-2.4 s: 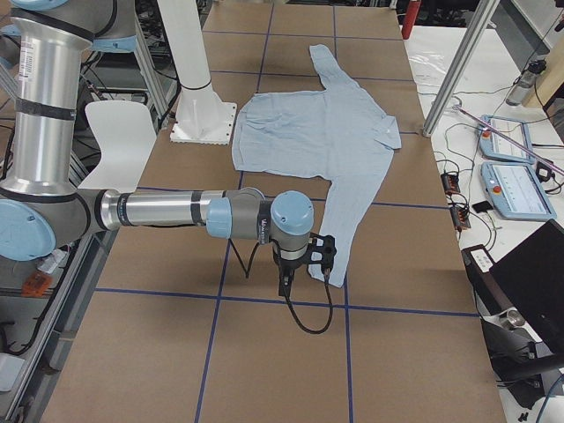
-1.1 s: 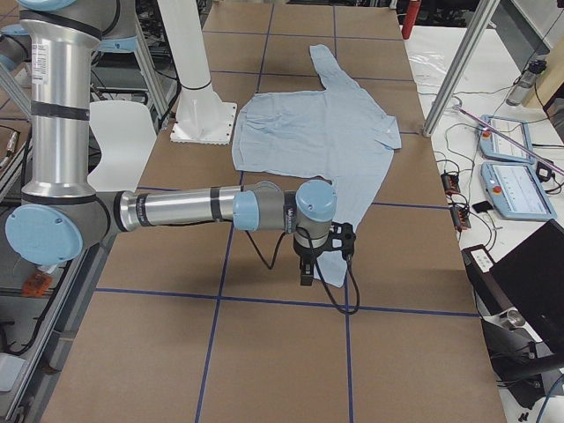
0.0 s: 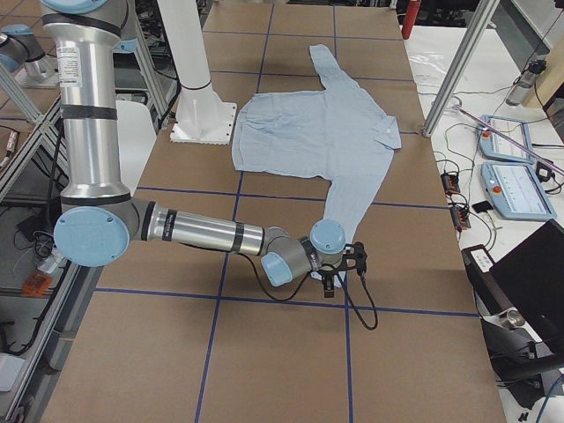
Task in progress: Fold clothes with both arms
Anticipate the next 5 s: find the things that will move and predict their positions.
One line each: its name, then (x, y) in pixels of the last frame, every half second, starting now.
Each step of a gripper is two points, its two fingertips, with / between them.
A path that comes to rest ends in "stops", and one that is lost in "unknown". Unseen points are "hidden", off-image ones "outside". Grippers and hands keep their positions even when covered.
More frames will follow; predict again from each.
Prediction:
light blue shirt: (323, 145) (323, 145) (323, 145) (323, 145) (323, 145) (322, 145) (322, 143) (322, 140) (320, 135) (318, 130) (317, 129)
robot's right gripper: (326, 263)/(328, 290) (322, 262)/(324, 288) (318, 262)/(319, 284) (316, 267)/(317, 282) (315, 268)/(316, 281) (316, 272)/(316, 275) (322, 258)/(323, 258) (338, 202)/(338, 203) (357, 126)/(357, 127) (354, 90)/(354, 91) (347, 89)/(348, 90)

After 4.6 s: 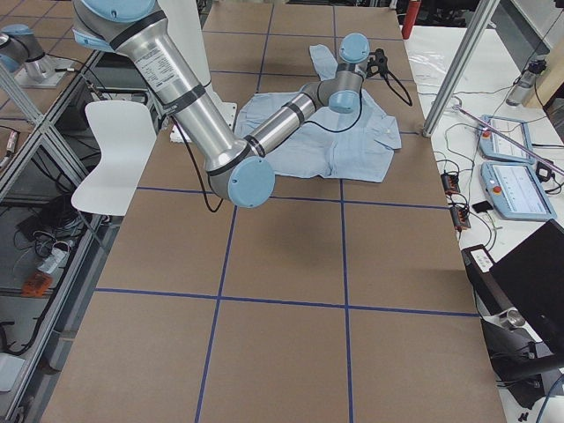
robot's left gripper: outside outside outside outside outside (318, 4)/(318, 10) (313, 25)/(313, 31) (318, 35)/(318, 42) (321, 39)/(321, 45) stops
robot's right gripper: (353, 89)/(353, 90) (347, 90)/(347, 91) (343, 95)/(343, 95) (333, 91)/(336, 100) (333, 83)/(337, 98) (337, 94)/(341, 109) (331, 113)/(336, 128) (329, 118)/(333, 134) stops

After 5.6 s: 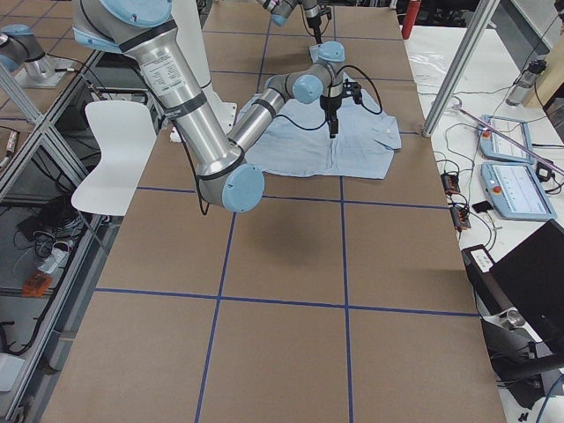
robot's left gripper: (320, 45)/(321, 50) (320, 46)/(320, 49) (320, 47)/(321, 49) (321, 47)/(321, 47) (324, 43)/(324, 43) (337, 40)/(337, 40) (346, 56)/(346, 56) (361, 68)/(361, 68) (354, 88)/(354, 88) (342, 117)/(342, 117) (343, 129)/(343, 129)
robot's right gripper: (328, 122)/(332, 138) (328, 121)/(332, 137) (328, 122)/(332, 138) (330, 122)/(334, 138) (336, 135)/(340, 153) (335, 162)/(340, 182) (323, 182)/(326, 203) (320, 187)/(323, 209) stops

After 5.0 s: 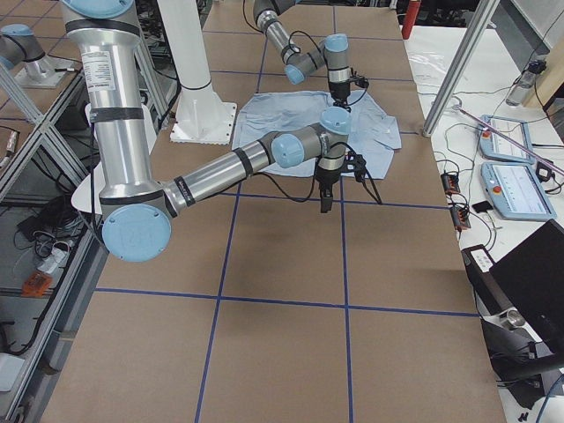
robot's left gripper: (343, 129)/(343, 129) (348, 130)/(348, 130) (346, 131)/(351, 133) (333, 118)/(338, 123) (313, 86)/(314, 92) (300, 65)/(300, 71) (298, 64)/(298, 70) (298, 64)/(298, 70) (298, 64)/(298, 70) (298, 64)/(298, 70) (279, 78)/(280, 85)
robot's right gripper: (322, 190)/(323, 212) (323, 190)/(325, 211) (325, 188)/(327, 209) (326, 180)/(327, 202) (309, 165)/(307, 186) (277, 151)/(274, 170) (256, 153)/(252, 170) (252, 160)/(249, 174) (248, 162)/(246, 173) (247, 166)/(246, 167) (248, 160)/(248, 160)

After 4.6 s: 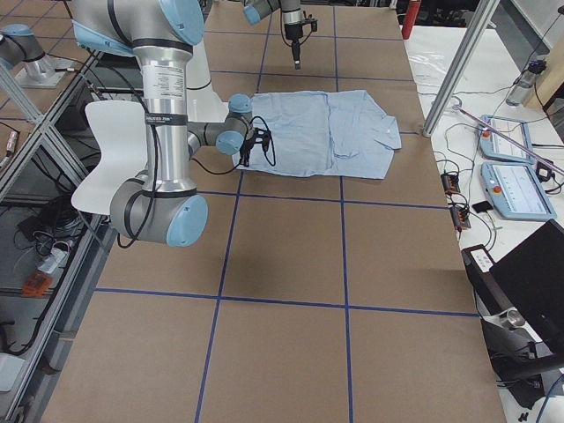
robot's left gripper: (298, 65)/(298, 71) (275, 80)/(276, 87) (253, 86)/(255, 95) (256, 88)/(258, 96) (259, 92)/(261, 97) (260, 96)/(262, 101) (260, 93)/(261, 99) (258, 94)/(259, 99) (258, 97)/(259, 98) (259, 94)/(259, 94) (264, 87)/(264, 87)
robot's right gripper: (247, 165)/(247, 166) (248, 159)/(248, 159) (252, 156)/(252, 156) (253, 156)/(253, 156) (253, 156)/(253, 156) (254, 156)/(254, 156) (255, 156)/(255, 156) (255, 156)/(255, 156) (255, 157)/(255, 157) (258, 156)/(258, 156) (263, 152)/(263, 152)

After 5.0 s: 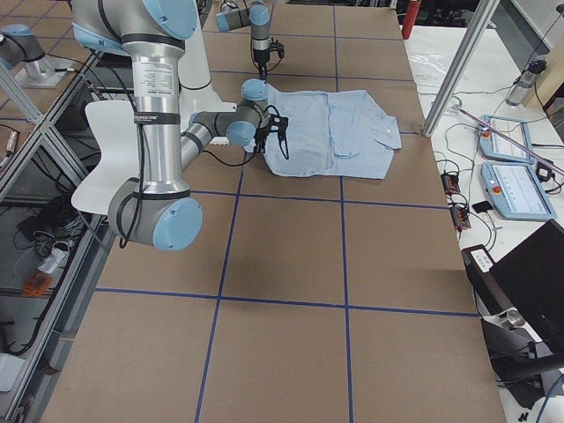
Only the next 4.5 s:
light blue shirt: (323, 133) (325, 133) (326, 133) (328, 132) (334, 132) (341, 131) (349, 130) (352, 131) stops
robot's left gripper: (264, 87)/(264, 87) (267, 85)/(267, 85) (267, 84)/(267, 84) (269, 82)/(269, 82) (283, 71)/(283, 71) (302, 61)/(302, 61) (326, 64)/(326, 64) (352, 72)/(352, 72) (362, 80)/(362, 80) (365, 84)/(365, 84)
robot's right gripper: (263, 152)/(263, 152) (265, 152)/(265, 153) (268, 154)/(268, 155) (272, 154)/(272, 154) (286, 144)/(286, 144) (318, 135)/(318, 135) (355, 133)/(355, 133) (370, 137)/(370, 137) (374, 145)/(374, 146) (376, 148)/(376, 148)

